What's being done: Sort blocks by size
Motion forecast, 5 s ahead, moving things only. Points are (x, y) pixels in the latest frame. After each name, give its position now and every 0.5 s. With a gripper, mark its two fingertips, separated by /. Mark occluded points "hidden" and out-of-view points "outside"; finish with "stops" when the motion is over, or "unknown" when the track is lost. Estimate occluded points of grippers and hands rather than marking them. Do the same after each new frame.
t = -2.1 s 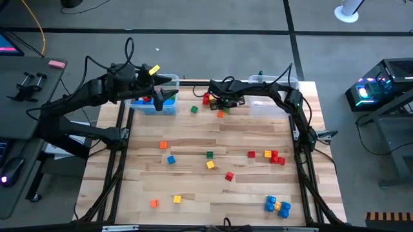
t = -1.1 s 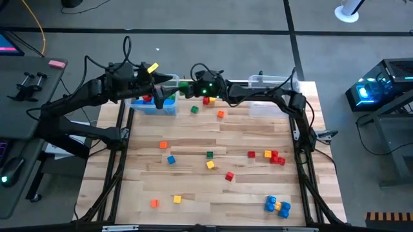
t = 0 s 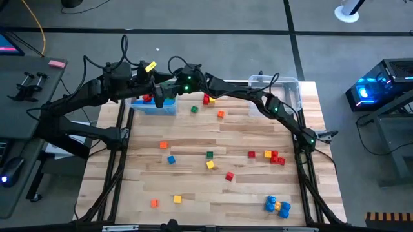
large red block: (206, 99) (206, 99) (206, 99) (206, 99) (207, 99) (208, 101) (211, 102) hidden hidden hidden (167, 95)
robot's left gripper: (174, 76)/(180, 86) (174, 77)/(179, 87) (174, 77)/(179, 87) (174, 79)/(180, 89) (174, 81)/(179, 91) (174, 81)/(179, 91) (174, 81)/(179, 91) (175, 76)/(180, 86) (176, 75)/(180, 84) (177, 77)/(181, 87) (173, 89)/(174, 102)
robot's right gripper: (160, 91)/(165, 88) (177, 81)/(185, 76) (204, 99)/(214, 93) (201, 93)/(212, 92) (203, 98)/(214, 97) (202, 99)/(213, 97) (207, 101)/(214, 100) (194, 81)/(198, 80) (164, 86)/(166, 85) (162, 84)/(167, 81) (204, 93)/(210, 84)

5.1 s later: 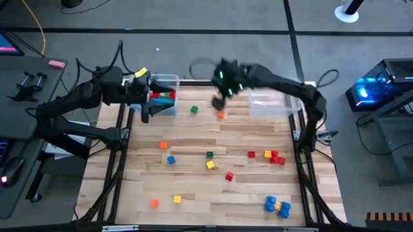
robot's left gripper: (174, 90)/(175, 104) (192, 102)/(192, 116) (210, 115)/(212, 125) (216, 114)/(218, 124) (216, 114)/(217, 125) (214, 115)/(215, 126) stops
robot's right gripper: (213, 107)/(219, 97) (265, 155)/(278, 152) (273, 156)/(285, 152) (267, 156)/(279, 155) (262, 152)/(274, 151) (266, 143)/(279, 143) (267, 143)/(278, 146) (264, 147)/(275, 150) (263, 154)/(274, 155) (264, 152)/(275, 153) (267, 152)/(276, 153)

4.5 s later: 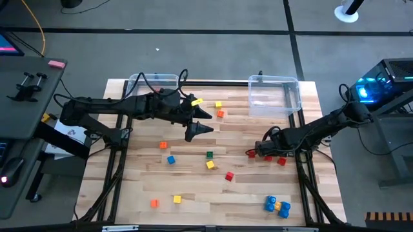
large red block: (268, 155) (270, 154) hidden hidden hidden hidden hidden hidden (156, 94) stops
robot's left gripper: (212, 118)/(213, 129) (213, 117)/(214, 128) (196, 101)/(192, 115) (197, 106)/(194, 120) (197, 107)/(193, 120) (197, 106)/(194, 119) (197, 109)/(193, 124) (206, 113)/(205, 127) (215, 149)/(215, 161) (206, 136)/(210, 147) (196, 145)/(201, 154)
robot's right gripper: (264, 152)/(275, 153) (267, 152)/(276, 153) (264, 132)/(270, 131) (200, 114)/(203, 113) (162, 96)/(165, 94) (158, 90)/(167, 86) (201, 112)/(205, 100) (255, 159)/(261, 148) (264, 162)/(269, 151) (271, 195)/(284, 193) (266, 205)/(280, 203)

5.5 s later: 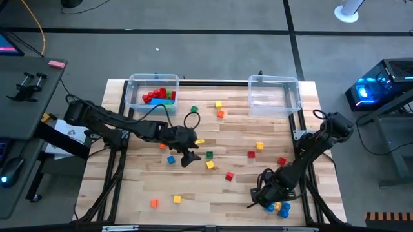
large blue block: (270, 204) (265, 200) (230, 134) (187, 102) (166, 94) (152, 98) (148, 98) stops
robot's left gripper: (198, 148)/(200, 158) (194, 129)/(195, 140) (174, 103)/(171, 113) (177, 100)/(173, 110) (177, 100)/(173, 110) (177, 101)/(174, 111) (180, 104)/(178, 115) (192, 110)/(192, 120) (197, 113)/(197, 123) stops
robot's right gripper: (263, 202)/(276, 201) (260, 195)/(266, 195) (228, 130)/(232, 129) (180, 100)/(183, 100) (160, 79)/(165, 78) (186, 89)/(193, 82) (237, 113)/(244, 106) (277, 196)/(287, 194) (281, 206)/(293, 203) stops

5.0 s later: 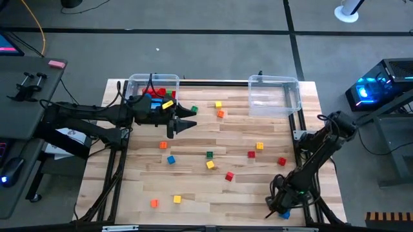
large blue block: (285, 211) hidden hidden (220, 134) (175, 99) hidden (167, 98) stops
robot's left gripper: (196, 114)/(197, 123) (197, 114)/(197, 123) (196, 110)/(196, 118) (183, 102)/(177, 111) (185, 104)/(179, 113) (184, 103)/(178, 113) (184, 104)/(179, 113) (186, 105)/(181, 115) (196, 115)/(201, 122) (202, 147)/(205, 158) (202, 148)/(205, 158)
robot's right gripper: (281, 209)/(293, 206) (284, 207)/(290, 206) (280, 185)/(285, 183) (211, 126)/(214, 124) (170, 94)/(172, 93) (161, 85)/(168, 83) (207, 117)/(211, 106) (261, 161)/(266, 150) (263, 151)/(266, 138) (259, 152)/(260, 139) (258, 150)/(259, 143)

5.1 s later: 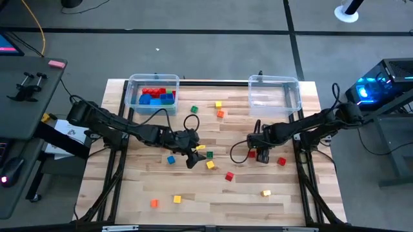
small yellow block: (218, 104) (218, 104) (218, 104) (218, 104) (218, 104) (218, 104) (218, 104) hidden hidden (271, 102) (281, 97)
small yellow block: hidden hidden hidden hidden (272, 109) hidden hidden hidden (272, 109) (272, 109) (260, 107)
robot's left gripper: (202, 148)/(205, 158) (199, 122)/(202, 132) (192, 128)/(195, 138) (183, 111)/(185, 121) (182, 114)/(186, 124) (184, 116)/(189, 124) (185, 119)/(189, 127) (185, 118)/(189, 127) (188, 113)/(192, 122) stops
robot's right gripper: (259, 149)/(260, 144) (256, 104)/(260, 99) (265, 91)/(275, 89) (229, 84)/(239, 82) (215, 100)/(224, 97) (214, 103)/(222, 101) (213, 108)/(222, 106) (215, 107)/(219, 106) (235, 82)/(240, 79) (270, 99)/(277, 99) (231, 85)/(240, 84)

